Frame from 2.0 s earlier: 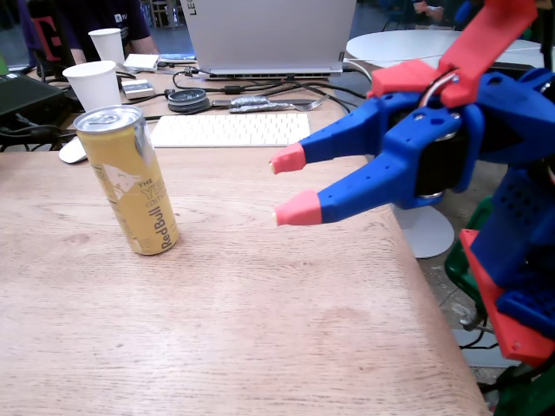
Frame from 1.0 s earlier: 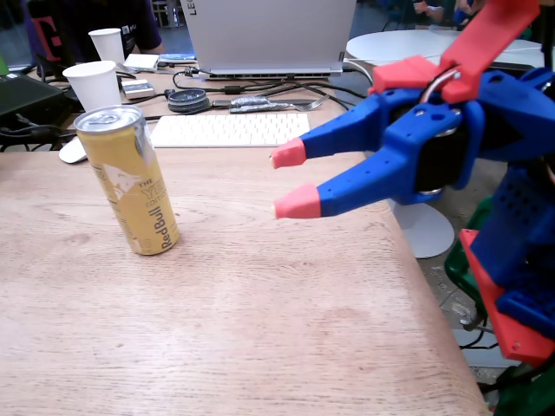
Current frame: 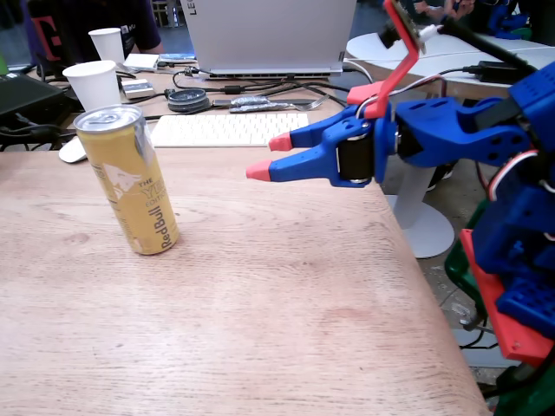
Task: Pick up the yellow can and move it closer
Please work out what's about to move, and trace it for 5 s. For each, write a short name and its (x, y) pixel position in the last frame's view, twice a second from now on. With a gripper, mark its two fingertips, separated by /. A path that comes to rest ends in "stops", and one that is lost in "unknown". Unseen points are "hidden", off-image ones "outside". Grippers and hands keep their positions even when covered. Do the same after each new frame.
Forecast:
yellow Red Bull can: (130, 181) (130, 181) (130, 181) (130, 181) (130, 181) (130, 181) (121, 183) (105, 185) (99, 187) (131, 183) (162, 180)
gripper: (251, 154)/(260, 150) (246, 141)/(254, 138) (199, 162)/(212, 158) (153, 182)/(187, 166) (162, 144)/(199, 137) (123, 145)/(164, 138) (75, 159)/(122, 149) (51, 170)/(86, 160) (47, 173)/(73, 165) (16, 146)/(49, 142) (103, 166)/(126, 157)

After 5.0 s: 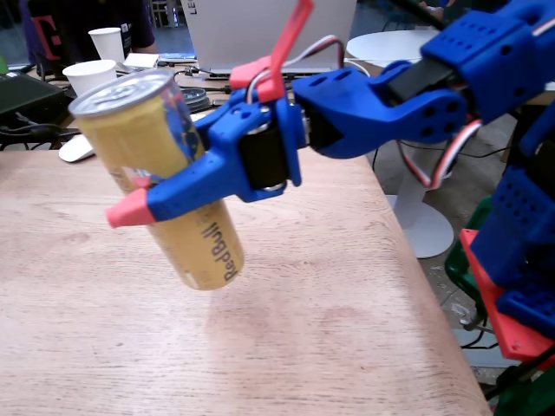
yellow Red Bull can: (162, 180) (296, 114) (318, 62) (319, 142) (318, 199) (320, 217) stops
gripper: (103, 166)/(126, 157) (231, 127)/(230, 122) (267, 19)/(253, 29) (256, 139)/(252, 132) (265, 200)/(264, 186) (274, 218)/(275, 203) stops

